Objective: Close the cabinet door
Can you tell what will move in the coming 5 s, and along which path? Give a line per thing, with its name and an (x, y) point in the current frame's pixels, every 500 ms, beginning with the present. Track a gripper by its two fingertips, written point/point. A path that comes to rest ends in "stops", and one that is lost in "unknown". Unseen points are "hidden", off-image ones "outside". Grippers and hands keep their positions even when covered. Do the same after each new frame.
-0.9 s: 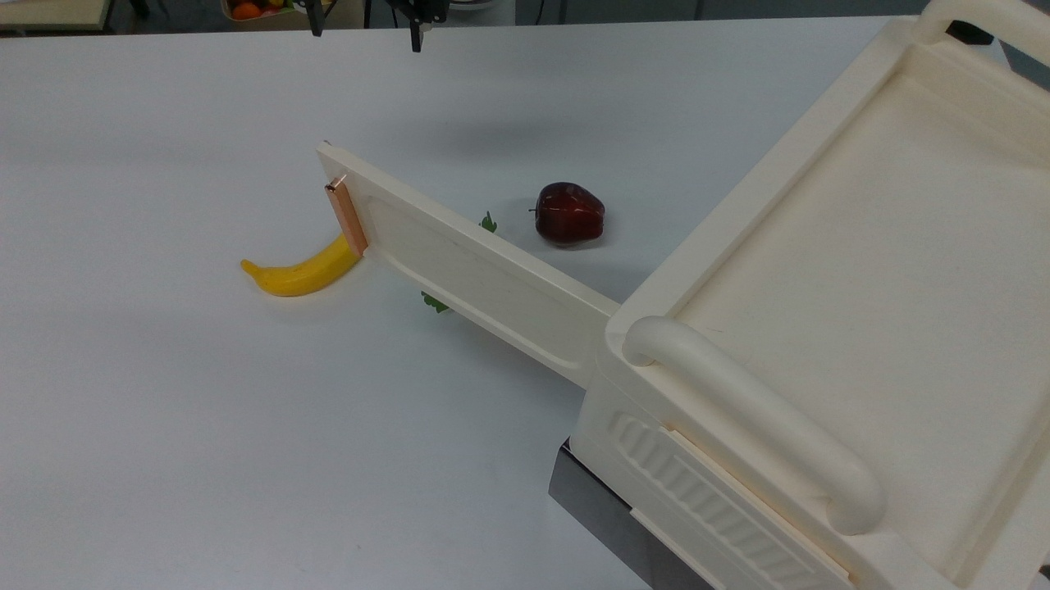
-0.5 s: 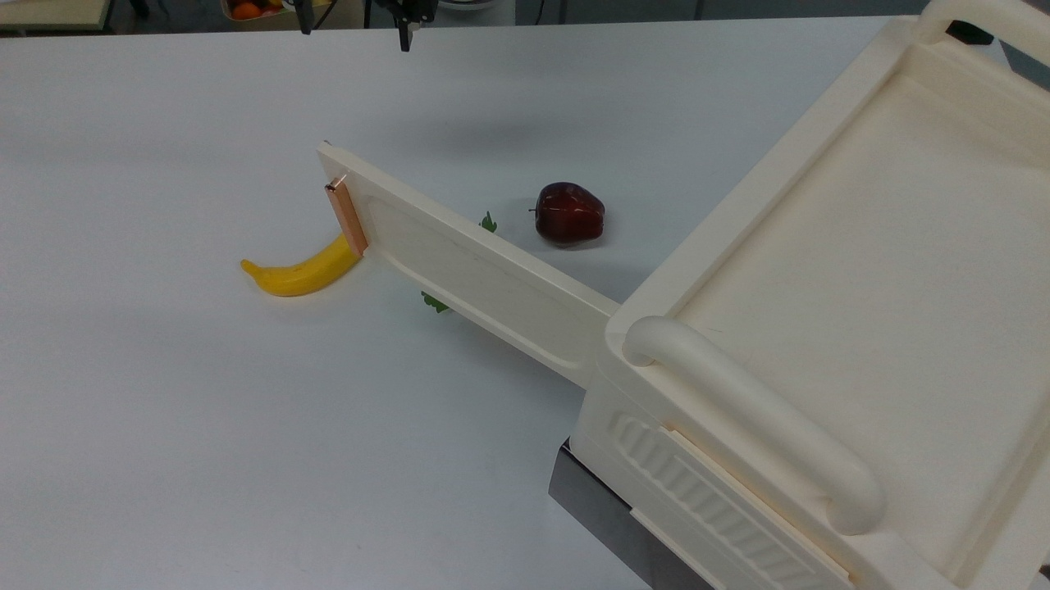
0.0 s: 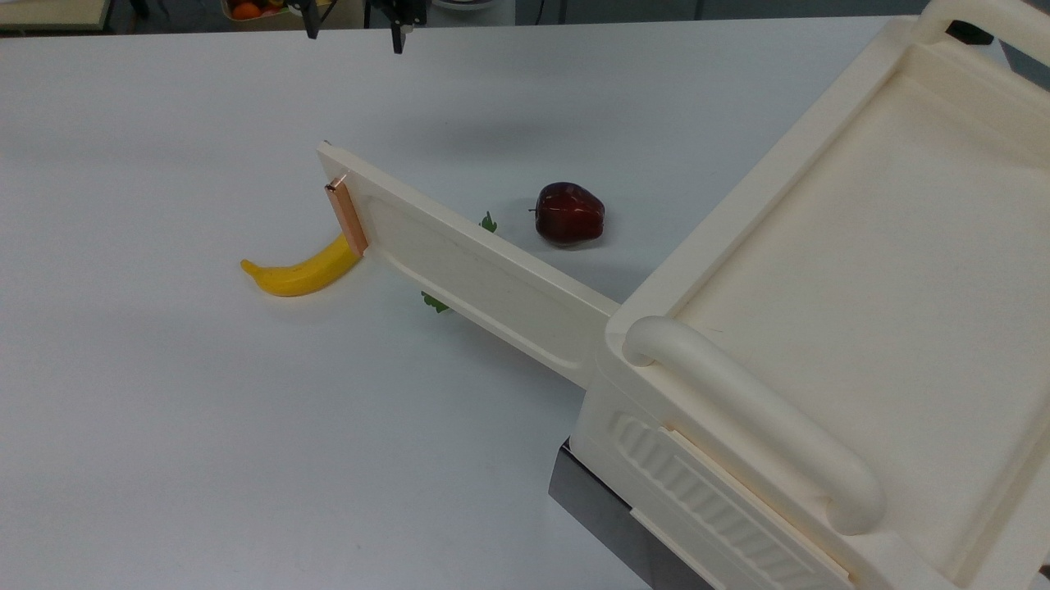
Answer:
cream cabinet door with copper handle: (471, 269) (471, 269) (471, 269) (471, 269) (471, 269) (485, 263) (542, 243) (653, 220) hidden hidden hidden
gripper: (320, 35)/(397, 48) (360, 49)/(361, 49) (342, 56)/(343, 56) (304, 96)/(305, 97) (315, 189)/(316, 190) (378, 206)/(379, 206) (477, 174)/(478, 174) (653, 122)/(654, 122) (677, 118)/(679, 118) (628, 129)/(629, 129) (461, 101)/(462, 101)

